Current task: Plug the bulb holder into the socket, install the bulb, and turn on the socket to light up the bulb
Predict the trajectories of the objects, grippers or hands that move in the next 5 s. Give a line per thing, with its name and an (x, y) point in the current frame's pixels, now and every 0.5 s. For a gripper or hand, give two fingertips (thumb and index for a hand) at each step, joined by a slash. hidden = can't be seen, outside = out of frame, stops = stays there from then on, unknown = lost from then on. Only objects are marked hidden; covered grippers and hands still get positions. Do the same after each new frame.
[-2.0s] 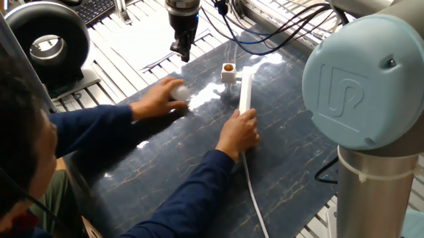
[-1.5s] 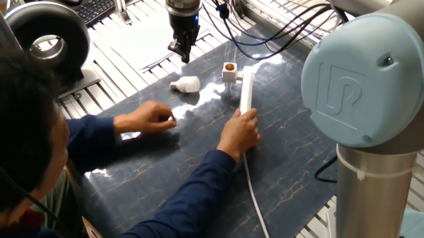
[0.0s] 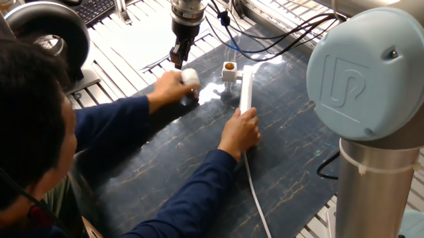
white light bulb: (191, 81) (185, 74) (181, 68) (180, 67) (178, 66) (181, 65) (184, 64) (187, 64) (194, 61) (201, 57) (208, 51)
hand on the left: (198, 87)/(185, 74) (188, 82)/(179, 68) (181, 78)/(174, 62) (179, 76)/(173, 61) (178, 76)/(171, 61) (181, 76)/(174, 61) (183, 76)/(176, 61) (183, 87)/(177, 73) (178, 139)/(178, 132) (174, 181)/(180, 180) (175, 183)/(180, 180)
gripper: (178, 69)/(184, 59) (180, 67)/(186, 57) (187, 63)/(192, 53) (192, 59)/(197, 48) (183, 66)/(190, 55) (180, 68)/(187, 57) (181, 68)/(187, 58) (187, 64)/(187, 64) (191, 63)/(191, 63) (200, 55)/(200, 55) (208, 48)/(208, 48)

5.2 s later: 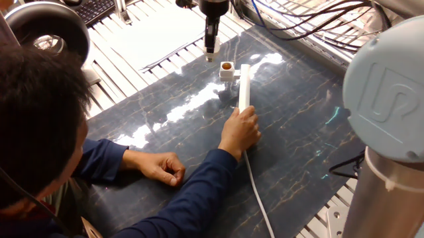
white light bulb: (211, 49) (221, 50) (228, 51) (229, 52) (227, 53) (227, 53) (227, 55) stops
gripper: (212, 46)/(212, 46) (221, 48)/(221, 47) (230, 47)/(230, 47) (230, 49)/(230, 49) (228, 50)/(228, 50) (227, 51)/(226, 51) (227, 53)/(227, 53) stops

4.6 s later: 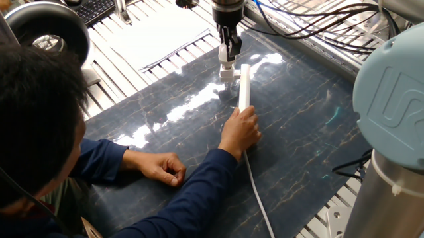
white cube bulb holder: (227, 72) (227, 72) (227, 72) (227, 72) (227, 72) (225, 72) (224, 73) (221, 74) stops
gripper: (228, 54)/(228, 54) (227, 55)/(227, 55) (227, 56)/(227, 56) (228, 55)/(228, 55) (229, 54)/(229, 54) (229, 54)/(229, 54) (225, 57)/(225, 56) (220, 59)/(220, 59) stops

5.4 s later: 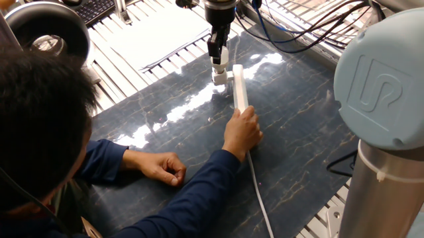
white light bulb: (220, 59) (219, 59) (217, 59) (213, 61) (213, 60) (219, 56) (218, 48) (219, 47) (220, 45) stops
hand on the left: (177, 184)/(182, 181) (178, 183)/(182, 180) (178, 183)/(182, 180) (178, 182)/(182, 180) (185, 161)/(186, 158) (185, 162)/(187, 158) (196, 112)/(197, 93) (198, 105)/(202, 88) (201, 98)/(207, 81) (202, 92)/(209, 76) (210, 93)/(211, 74)
hand on the right: (237, 109)/(251, 106) (237, 110)/(251, 106) (237, 110)/(250, 106) (236, 110)/(250, 106) (236, 110)/(250, 106) (238, 110)/(251, 107) (238, 110)/(251, 107) (237, 110)/(250, 105) (236, 110)/(249, 103) (232, 107)/(246, 99) (230, 106)/(244, 96)
gripper: (218, 60)/(219, 60) (218, 59)/(218, 59) (216, 60)/(216, 59) (214, 61)/(214, 61) (215, 60)/(215, 60) (219, 54)/(219, 53) (217, 47)/(217, 47) (219, 42)/(219, 42) stops

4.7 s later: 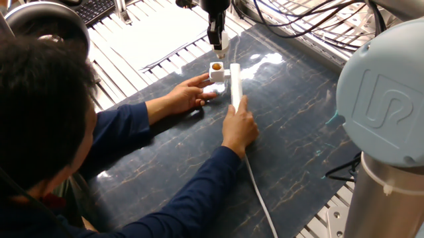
white light bulb: (221, 44) (222, 44) (223, 44) (220, 47) (213, 51) (211, 52) (212, 53) (214, 54) stops
hand on the left: (203, 91)/(209, 75) (213, 93)/(211, 73) (216, 92)/(211, 72) (211, 89)/(210, 69) (218, 87)/(211, 69) stops
gripper: (220, 42)/(220, 42) (222, 42)/(222, 42) (222, 42)/(222, 42) (220, 44)/(220, 44) (212, 49)/(212, 49) (211, 50)/(211, 50) (212, 51)/(212, 50) (215, 50)/(215, 50) stops

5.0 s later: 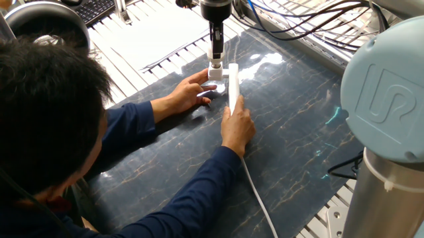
white light bulb: (216, 55) (216, 56) (216, 56) (216, 56) (216, 56) (216, 56) (216, 56) (216, 56) (215, 57) (213, 58) (210, 65)
gripper: (216, 52)/(216, 52) (215, 54)/(215, 53) (216, 55)/(216, 55) (216, 55)/(216, 55) (216, 55)/(216, 55) (216, 56)/(216, 56) (215, 58)/(215, 58) (213, 60)/(213, 60) (206, 63)/(211, 60) (200, 66)/(211, 59) (199, 65)/(210, 57)

